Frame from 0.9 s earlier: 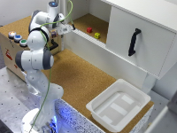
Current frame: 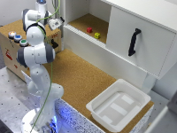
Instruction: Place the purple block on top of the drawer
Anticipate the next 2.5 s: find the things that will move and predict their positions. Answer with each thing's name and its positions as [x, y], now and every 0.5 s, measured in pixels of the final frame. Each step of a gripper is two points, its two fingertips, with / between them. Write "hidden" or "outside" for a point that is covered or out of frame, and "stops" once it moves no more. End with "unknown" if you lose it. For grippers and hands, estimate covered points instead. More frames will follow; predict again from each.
gripper: [43, 29]/[41, 31] [41, 30]/[39, 32] [42, 30]/[39, 32] [43, 26]/[36, 31] [47, 25]/[39, 30] [47, 25]/[39, 30]

